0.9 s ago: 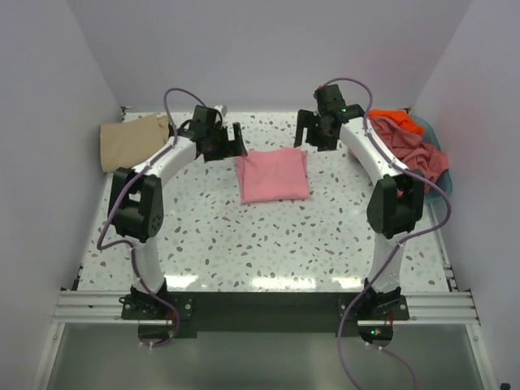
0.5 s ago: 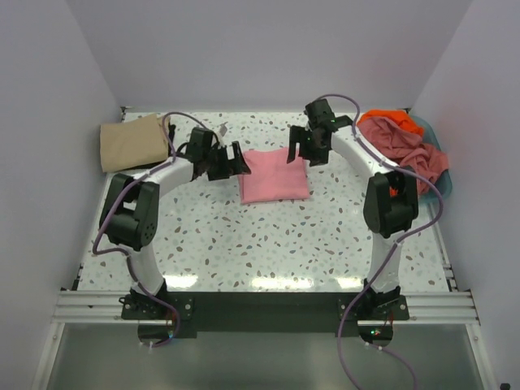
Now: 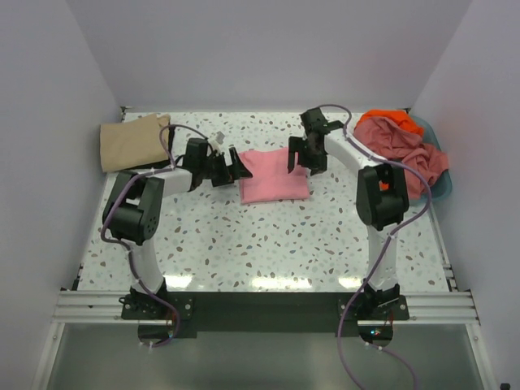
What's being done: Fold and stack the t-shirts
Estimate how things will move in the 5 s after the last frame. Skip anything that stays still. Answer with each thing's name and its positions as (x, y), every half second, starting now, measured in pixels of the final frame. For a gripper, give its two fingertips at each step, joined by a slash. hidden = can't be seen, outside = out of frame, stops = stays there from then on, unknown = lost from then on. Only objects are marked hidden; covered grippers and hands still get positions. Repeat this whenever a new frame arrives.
folded pink t-shirt: (273, 175) (273, 175) (276, 175) (268, 174) (260, 173) (234, 163) (194, 145) (166, 136) (148, 134) (138, 141) (136, 144)
robot's left gripper: (234, 181)/(251, 175) (235, 178)/(252, 172) (258, 177)/(275, 174) (266, 174)/(273, 171) (265, 171)/(265, 171) (215, 159)/(215, 159) (193, 136)/(193, 136) (139, 109)/(139, 109) (129, 117)/(129, 117) (95, 142)/(120, 130) (159, 135)/(189, 129)
robot's right gripper: (290, 172)/(310, 174) (292, 179)/(312, 181) (289, 184)/(309, 185) (287, 188)/(307, 189) (287, 190)/(307, 191) (288, 185)/(309, 185) (286, 187)/(307, 187) (286, 191)/(307, 191) (287, 195)/(308, 195) (287, 185)/(310, 185) (288, 177)/(312, 177)

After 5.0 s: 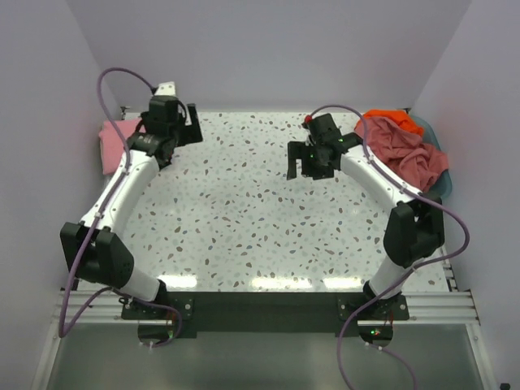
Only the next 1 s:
robot's left gripper: (166, 137)/(195, 132) (211, 157)/(241, 155) (221, 172)/(250, 172)

